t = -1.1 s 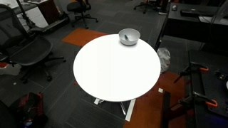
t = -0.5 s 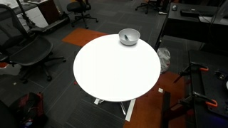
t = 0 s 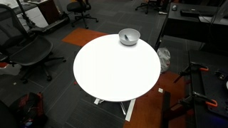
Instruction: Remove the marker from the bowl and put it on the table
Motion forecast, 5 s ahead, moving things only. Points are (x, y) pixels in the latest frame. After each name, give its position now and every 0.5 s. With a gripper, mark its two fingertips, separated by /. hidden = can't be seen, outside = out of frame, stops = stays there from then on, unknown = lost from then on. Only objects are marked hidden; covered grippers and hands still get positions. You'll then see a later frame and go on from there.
gripper: outside (169, 0)/(160, 4) (159, 11)/(147, 14) (150, 19)/(138, 21) (142, 26)/(131, 28) (136, 29)/(125, 31) (135, 31)/(125, 33) (136, 34)/(126, 37) (135, 36)/(125, 39) (132, 38)/(126, 40) (130, 39)/(128, 39)

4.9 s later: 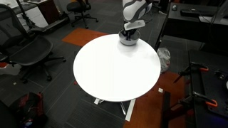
teal marker: (129, 39) (129, 35) (129, 30) (128, 38) (128, 46) (127, 54) (127, 62) (127, 67) (126, 70) stops
gripper: (130, 39)/(128, 39) (128, 34)/(126, 35) (127, 26)/(125, 27) (125, 32)/(123, 33) (123, 41)/(121, 42) (123, 51)/(121, 53) (123, 58)/(121, 59) (125, 63)/(122, 64) (125, 62)/(119, 65) (124, 54)/(113, 59) (123, 45)/(112, 50)

